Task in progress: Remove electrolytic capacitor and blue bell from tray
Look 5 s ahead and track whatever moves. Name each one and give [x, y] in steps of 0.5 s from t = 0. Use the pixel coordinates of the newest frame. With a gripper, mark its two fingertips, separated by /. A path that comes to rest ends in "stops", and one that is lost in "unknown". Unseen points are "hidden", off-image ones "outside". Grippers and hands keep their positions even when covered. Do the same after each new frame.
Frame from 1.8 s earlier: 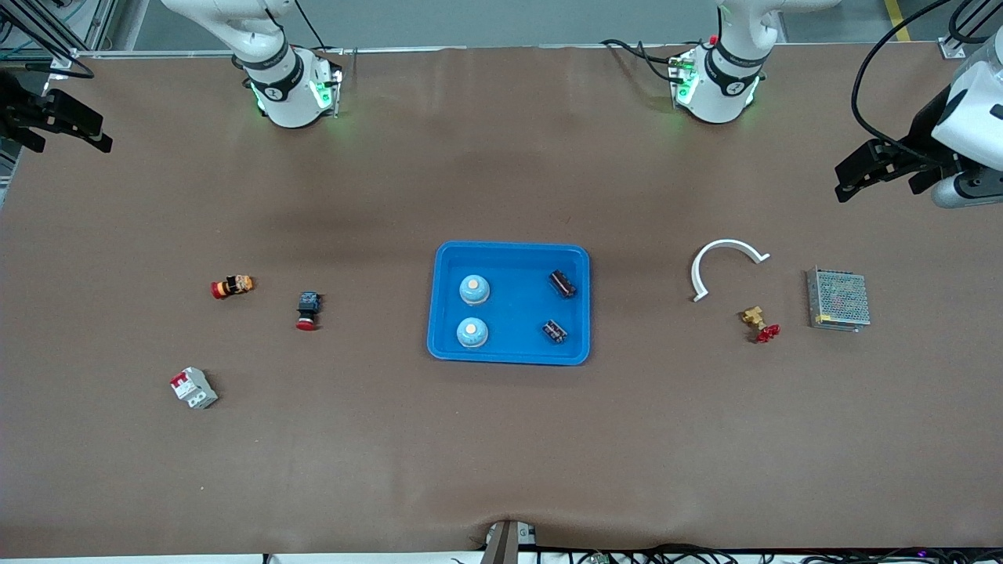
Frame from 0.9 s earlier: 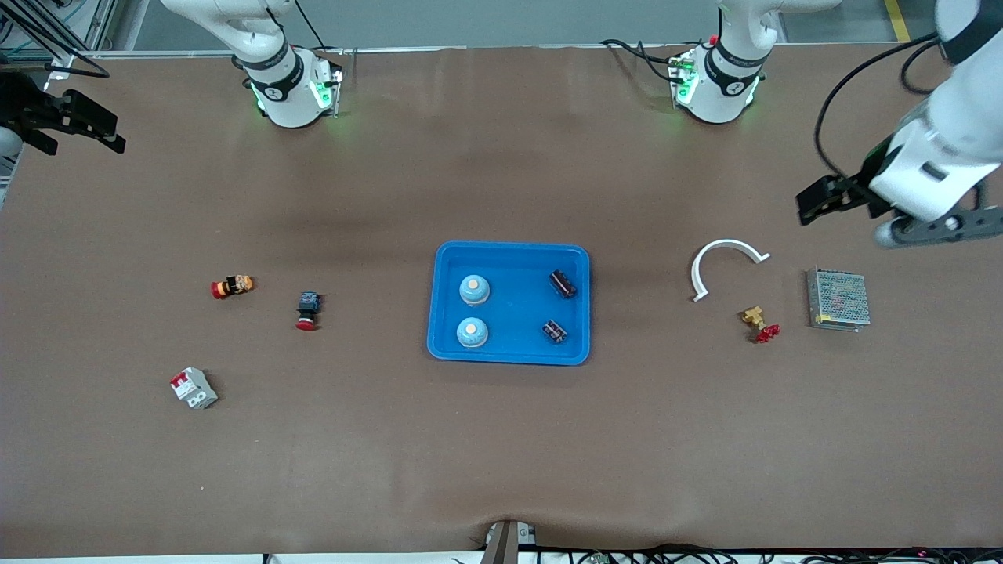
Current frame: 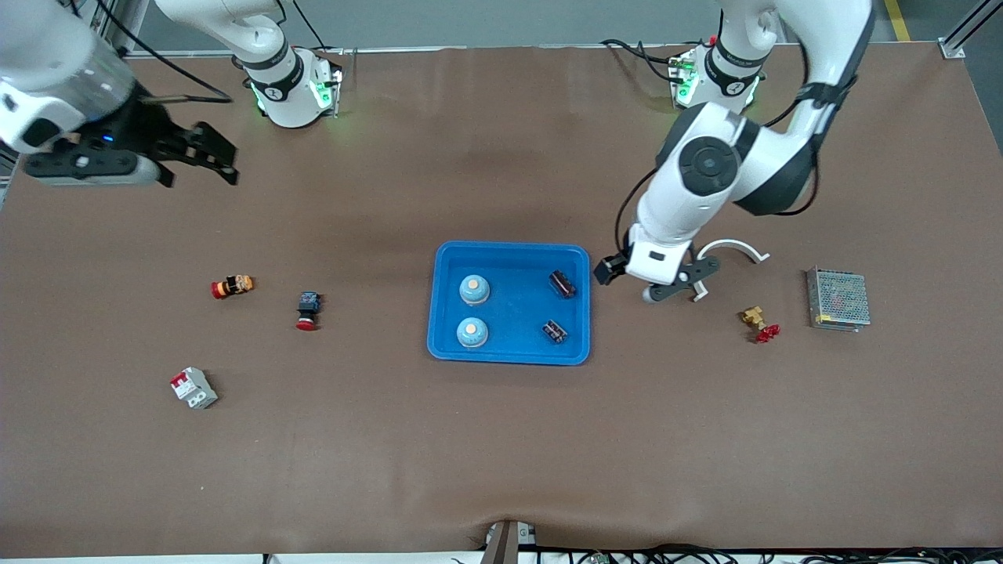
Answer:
dark brown cylindrical capacitor: [563, 284] hidden hidden [553, 285] [550, 289] [548, 293] [589, 297] [653, 301] [731, 301] [780, 304] [796, 306]
robot's left gripper: [607, 280]/[645, 261] [575, 285]/[601, 267] [553, 287]/[573, 270] [551, 286]/[569, 270] [550, 287]/[566, 274] [551, 289]/[561, 280] [558, 297]/[569, 288] [654, 302]/[667, 294] [737, 299]/[751, 291] [785, 300]/[799, 294] [793, 308]/[807, 302]
robot's right gripper: [172, 182]/[231, 179] [268, 236]/[322, 238] [332, 263]/[383, 267] [366, 284]/[414, 287] [403, 293]/[447, 295] [428, 289]/[470, 289] [441, 291]/[482, 291] [444, 292]/[485, 291] [453, 290]/[493, 288] stops

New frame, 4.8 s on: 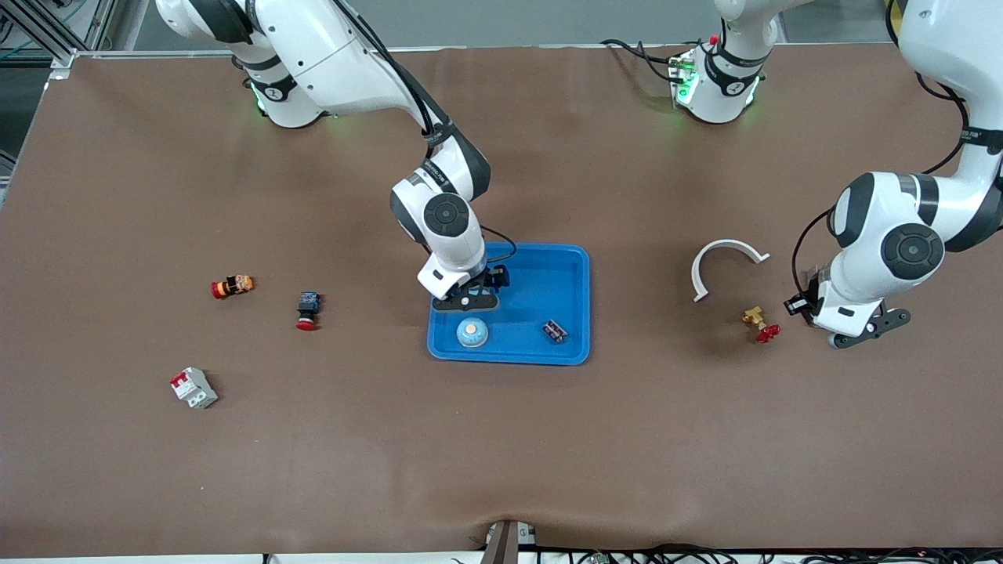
blue bell: [473, 290] [474, 291] [475, 293] [440, 303] [383, 310] [362, 306] [350, 307] [337, 312] [341, 315] stops
robot's left gripper: [797, 307]/[811, 301] [785, 304]/[798, 299] [788, 301]/[800, 296] [783, 302]/[796, 297] [775, 304]/[798, 296] [763, 304]/[806, 292] [698, 314]/[739, 294] [615, 339]/[651, 314] [580, 350]/[613, 322] [565, 354]/[595, 325] [554, 355]/[580, 329]
robot's right gripper: [456, 291]/[495, 289] [462, 292]/[490, 290] [461, 296]/[489, 294] [427, 300]/[458, 297] [358, 313]/[391, 305] [347, 309]/[377, 299] [344, 306]/[372, 296] [321, 317]/[348, 306] [327, 321]/[354, 310] stops

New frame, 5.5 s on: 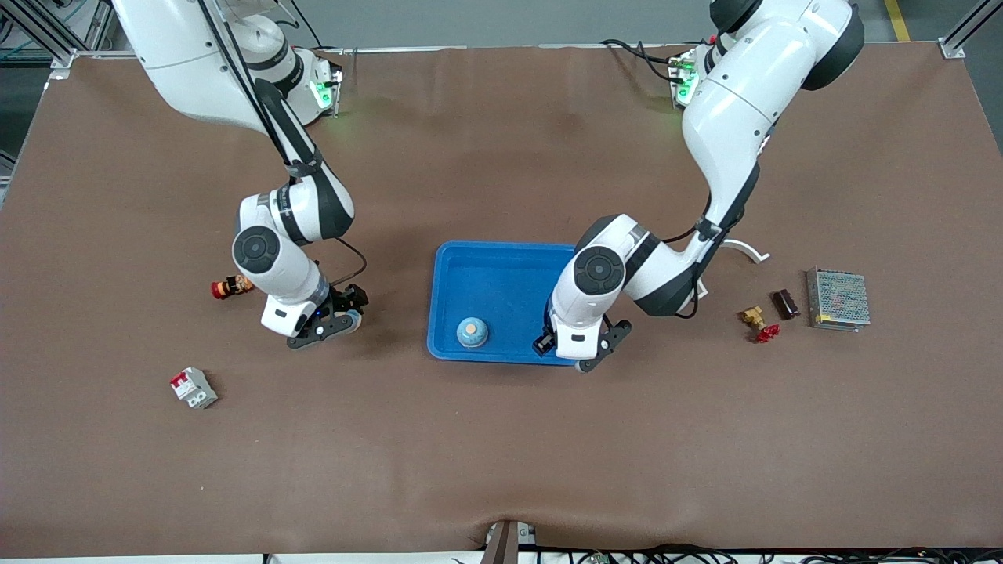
dark capacitor with grey stripe: [555, 331] [548, 334] [544, 337] [550, 334] [634, 343] [693, 346] [716, 346] [717, 345] [718, 345] [722, 338] [722, 337]
robot's left gripper: [544, 348]/[566, 327] [542, 341]/[561, 323] [549, 334]/[560, 323] [556, 331]/[567, 321] [642, 340]/[656, 331] [698, 339]/[711, 330] [717, 341]/[729, 332] [716, 339]/[728, 331] [718, 338]/[731, 329] [710, 352]/[743, 328] [719, 354]/[758, 330]
robot's right gripper: [319, 326]/[358, 311] [306, 324]/[350, 314] [363, 303]/[409, 304] [413, 297]/[456, 305] [439, 305]/[481, 315] [441, 315]/[483, 324] [444, 319]/[485, 326] [447, 319]/[488, 326] [450, 322]/[490, 330] [452, 326]/[491, 333] [457, 329]/[489, 335]

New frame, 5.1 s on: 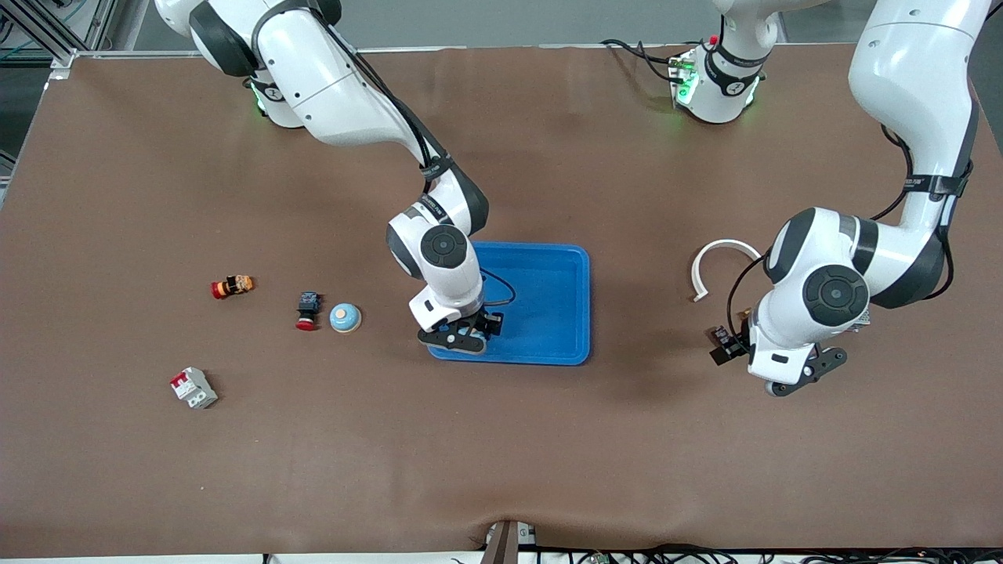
blue bell: [472, 332] [469, 329] [444, 330] [373, 344] [297, 363] [270, 377] [259, 389] stops
robot's left gripper: [724, 354]/[764, 331] [745, 358]/[790, 337] [770, 361]/[820, 345] [794, 344]/[849, 331] [809, 317]/[871, 309] [850, 264]/[918, 259] [861, 229]/[930, 225] [852, 217]/[920, 213] stops
robot's right gripper: [459, 331]/[487, 336] [456, 329]/[485, 334] [431, 318]/[463, 322] [355, 341]/[390, 340] [281, 364]/[316, 356] [240, 382]/[273, 368] [243, 397]/[271, 378] [245, 399]/[271, 377] stops

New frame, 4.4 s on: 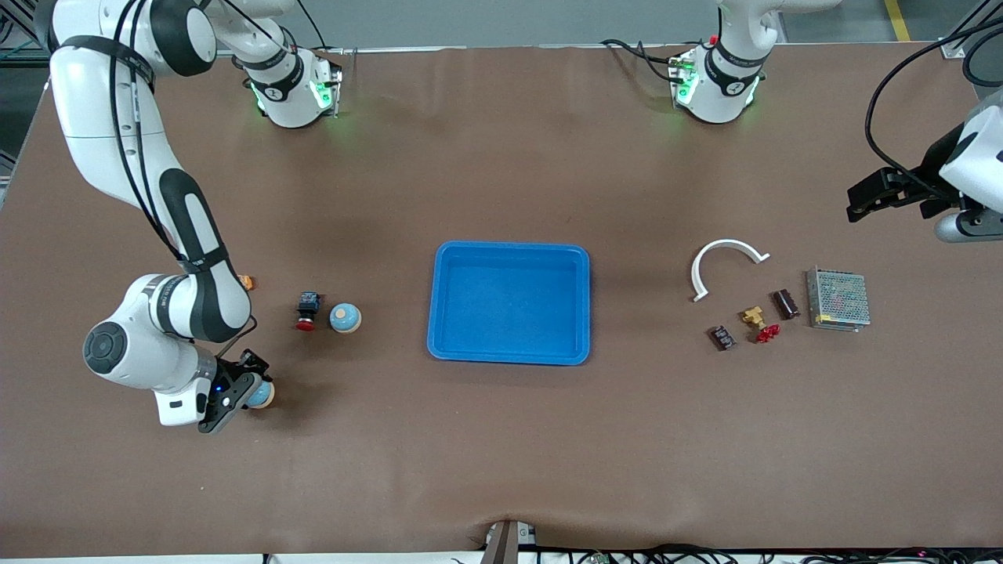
robot's left gripper: [852, 217]/[919, 213] [849, 217]/[917, 213] [849, 214]/[916, 210] [849, 214]/[916, 210] [850, 214]/[917, 210] [850, 214]/[917, 210] [850, 214]/[917, 210] [850, 214]/[917, 210] [852, 213]/[919, 209] [853, 199]/[920, 195] [849, 189]/[916, 185]
robot's right gripper: [245, 404]/[266, 380] [246, 406]/[266, 381] [245, 406]/[265, 381] [244, 407]/[265, 380] [239, 412]/[268, 377] [246, 405]/[278, 372] [223, 359]/[267, 335] [168, 307]/[219, 285] [118, 214]/[177, 201] [86, 184]/[145, 177] [72, 182]/[131, 176]

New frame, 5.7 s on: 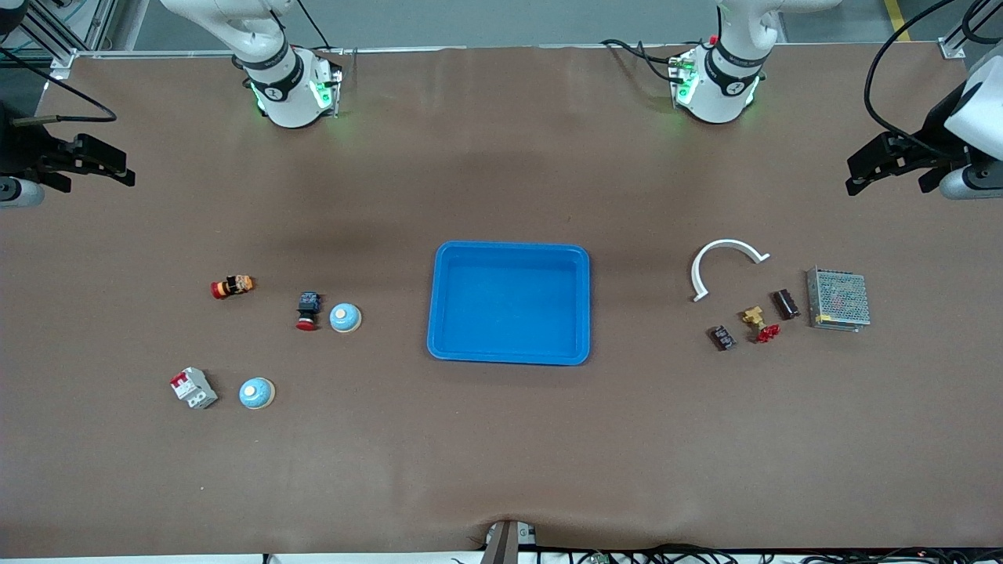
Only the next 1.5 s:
robot's right gripper: [73, 186]/[132, 180] [67, 186]/[128, 180] [68, 186]/[128, 180] [43, 183]/[106, 178]

